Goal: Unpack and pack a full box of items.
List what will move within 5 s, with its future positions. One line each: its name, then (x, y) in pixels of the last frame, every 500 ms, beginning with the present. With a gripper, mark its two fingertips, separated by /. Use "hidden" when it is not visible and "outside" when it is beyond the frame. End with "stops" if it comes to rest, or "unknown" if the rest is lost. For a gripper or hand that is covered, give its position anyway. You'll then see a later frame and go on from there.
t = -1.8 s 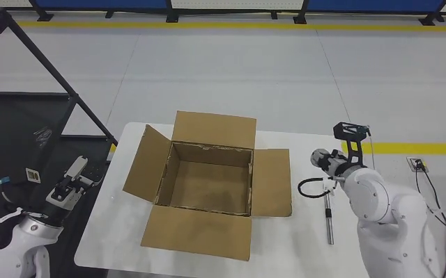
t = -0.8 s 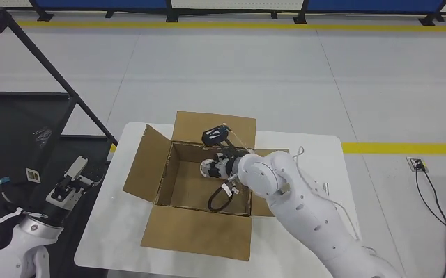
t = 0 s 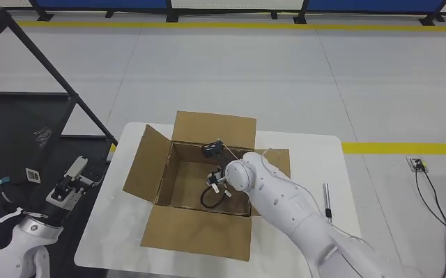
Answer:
metal rod with black band: (328, 213) (328, 213) hidden (328, 213) (328, 213) (328, 213) (328, 213) (328, 213) (278, 175) (230, 151) (204, 176)
robot's right gripper: (209, 179)/(217, 176) (196, 174)/(226, 163) (218, 162)/(258, 149) (299, 190)/(345, 191) (320, 212)/(348, 216) (319, 210)/(338, 214) (321, 213)/(334, 215) (327, 213)/(328, 214) (320, 160)/(321, 160) (226, 151)/(227, 150) (201, 180)/(202, 180)

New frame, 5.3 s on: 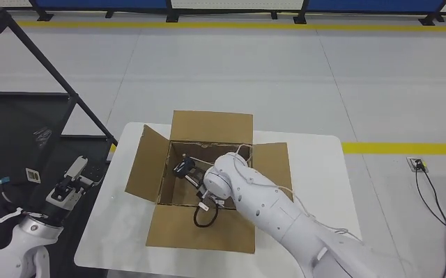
robot's left gripper: (96, 169)/(82, 158) (96, 169)/(82, 158) (96, 169)/(82, 158) (114, 172)/(109, 160) (141, 179)/(149, 175) (167, 182)/(180, 181) (177, 184)/(194, 182) (179, 183)/(196, 181) (176, 183)/(193, 178) (175, 183)/(190, 176) (146, 180)/(152, 172)
robot's right gripper: (201, 190)/(202, 189) (204, 193)/(205, 191) (192, 192)/(203, 180) (168, 167)/(188, 153) (197, 172)/(228, 151) (227, 162)/(255, 149) (286, 160)/(300, 167) (274, 161)/(275, 163) (217, 167)/(233, 163) (205, 173)/(228, 167) (206, 163)/(228, 156)

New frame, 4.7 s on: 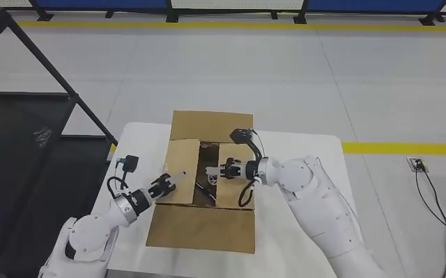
robot's left gripper: (171, 179)/(184, 172) (131, 200)/(134, 190) (142, 234)/(145, 224) (153, 236)/(152, 227) (152, 229)/(144, 216) (150, 209)/(132, 190) (160, 188)/(145, 168) (170, 184)/(161, 164) (173, 183)/(168, 164) (173, 178)/(167, 159) (116, 155)/(92, 134)
robot's right gripper: (205, 171)/(228, 165) (206, 164)/(229, 156) (232, 129)/(253, 133) (248, 121)/(264, 132) (242, 121)/(251, 133) (253, 116)/(252, 124) (239, 130)/(240, 131) (231, 139)/(237, 144) (224, 140)/(228, 153) (216, 154)/(221, 169) (222, 158)/(225, 175)

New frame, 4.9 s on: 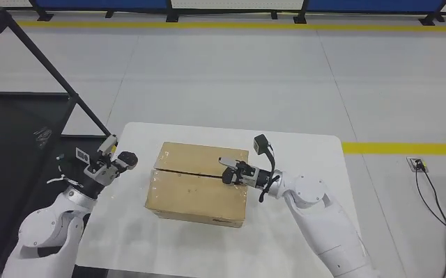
robot's left gripper: (134, 156)/(112, 135) (131, 163)/(123, 143) (126, 168)/(114, 148) (124, 190)/(114, 169) (122, 192)/(119, 172) (133, 194)/(116, 169) (135, 193)/(117, 169) (147, 198)/(127, 170) (152, 189)/(130, 162) (143, 187)/(121, 160) (152, 191)/(132, 163)
robot's right gripper: (221, 158)/(224, 175) (223, 157)/(227, 173) (224, 160)/(227, 172) (217, 153)/(223, 163) (212, 160)/(217, 167) (211, 161)/(215, 169) (212, 159)/(217, 170) stops

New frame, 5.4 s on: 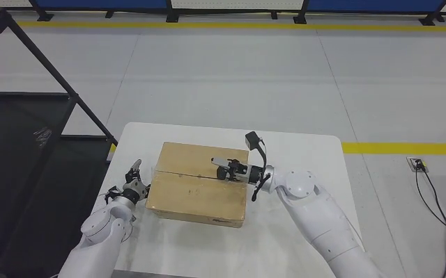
robot's left gripper: (158, 185)/(137, 158) (151, 174)/(126, 151) (135, 169)/(109, 148) (124, 183)/(100, 160) (136, 197)/(117, 171) (148, 197)/(129, 169) (151, 188)/(128, 163) (146, 181)/(121, 158) (143, 173)/(115, 151) (131, 162)/(97, 144) (120, 153)/(81, 135)

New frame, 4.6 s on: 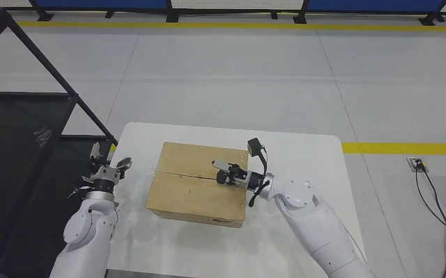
robot's left gripper: (129, 161)/(93, 143) (118, 150)/(78, 133) (110, 140)/(65, 124) (114, 130)/(67, 113) (135, 127)/(99, 110) (170, 135)/(154, 119) (170, 135)/(154, 119) (170, 135)/(154, 119) (189, 142)/(191, 131) (208, 153)/(221, 145) (221, 159)/(238, 155)
robot's right gripper: (214, 162)/(219, 174) (215, 163)/(220, 176) (215, 163)/(220, 177) (216, 163)/(220, 176) (220, 162)/(222, 173) (243, 163)/(240, 169) (259, 167)/(253, 172) (260, 168)/(256, 174) (265, 168)/(260, 175) (272, 171)/(265, 178) (276, 172)/(268, 179)

